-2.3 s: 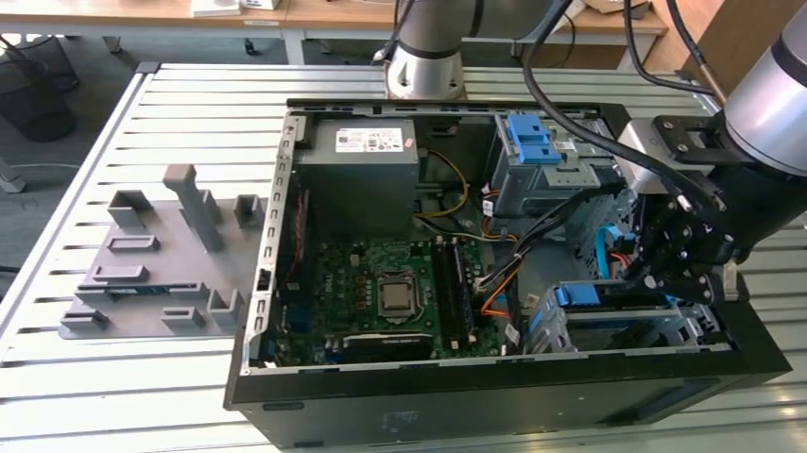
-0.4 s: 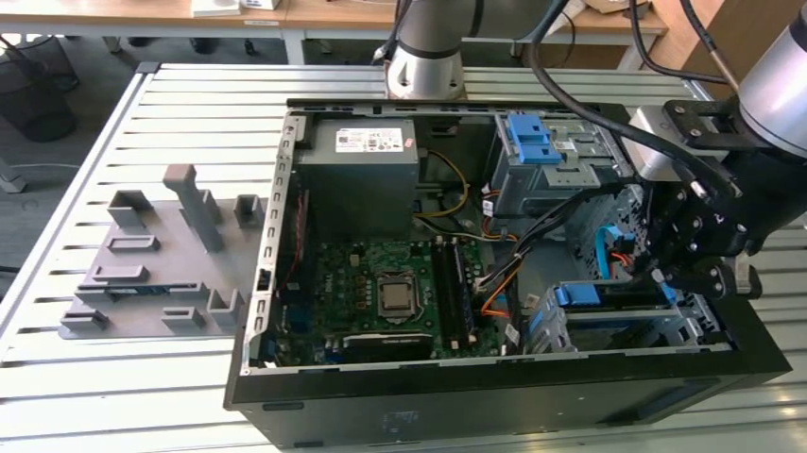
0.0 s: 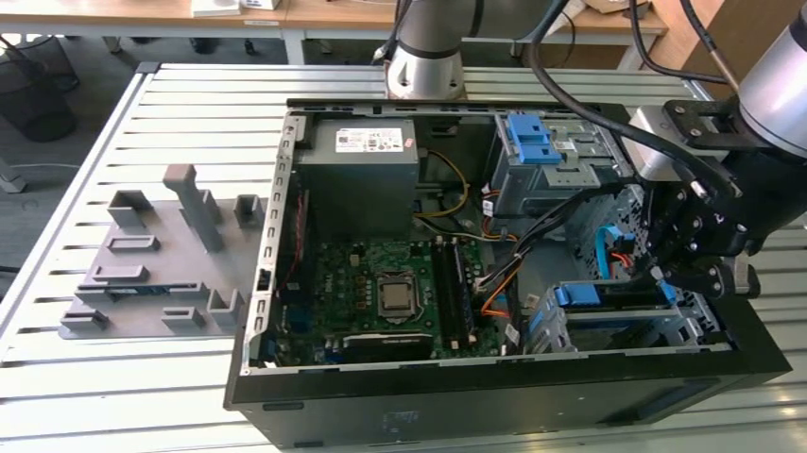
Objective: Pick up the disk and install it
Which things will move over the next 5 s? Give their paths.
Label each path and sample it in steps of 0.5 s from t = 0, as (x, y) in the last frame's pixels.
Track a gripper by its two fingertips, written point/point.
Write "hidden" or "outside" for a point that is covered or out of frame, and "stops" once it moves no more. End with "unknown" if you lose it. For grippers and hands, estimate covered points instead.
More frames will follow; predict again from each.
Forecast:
gripper: (645, 277)/(645, 277) (645, 276)/(645, 277) (645, 276)/(645, 277) (645, 276)/(645, 277) (640, 277)/(640, 277) (634, 277)/(634, 278) (642, 268)/(642, 268) (647, 259)/(647, 260) (636, 257)/(636, 258) (635, 250)/(636, 251) (633, 240)/(633, 241)

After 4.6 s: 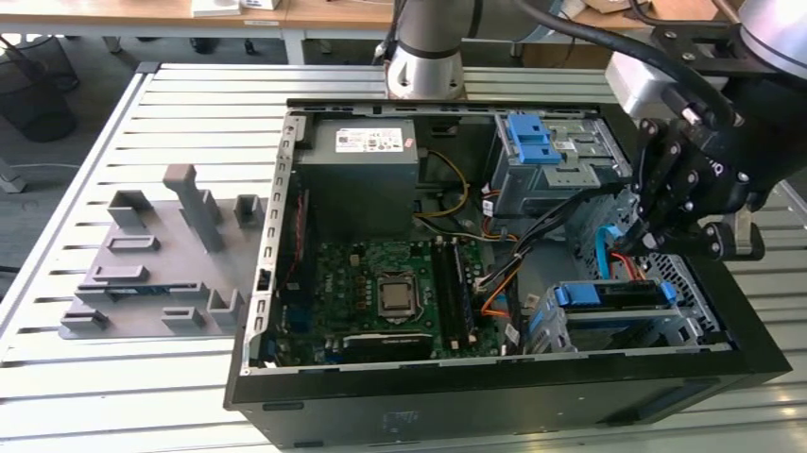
gripper: (635, 248)/(636, 249) (632, 239)/(632, 240) (631, 237)/(631, 238) (624, 223)/(629, 236) (626, 228)/(632, 241) (622, 222)/(634, 246) (618, 225)/(630, 249) (616, 230)/(626, 252) (617, 237)/(622, 249) (617, 242)/(620, 248) (617, 246)/(620, 252)

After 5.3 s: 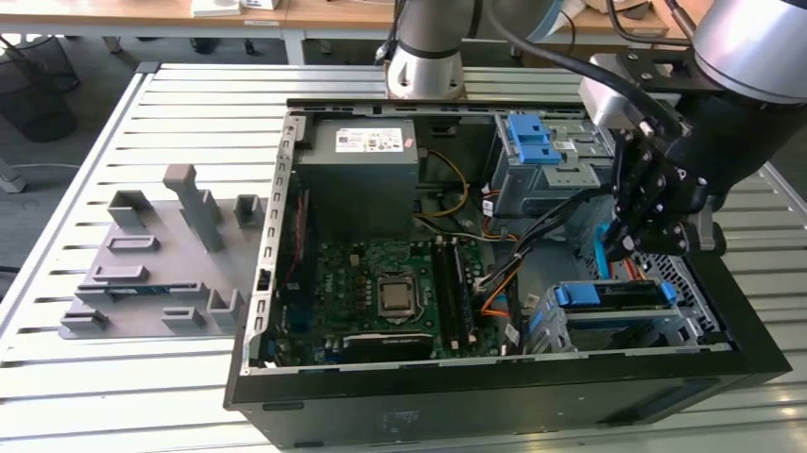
gripper: (616, 244)/(618, 251) (616, 252)/(619, 259) (615, 259)/(618, 265) (615, 262)/(618, 269) (615, 262)/(618, 269) (617, 268)/(620, 274) (617, 271)/(619, 278) (617, 274)/(620, 280) stops

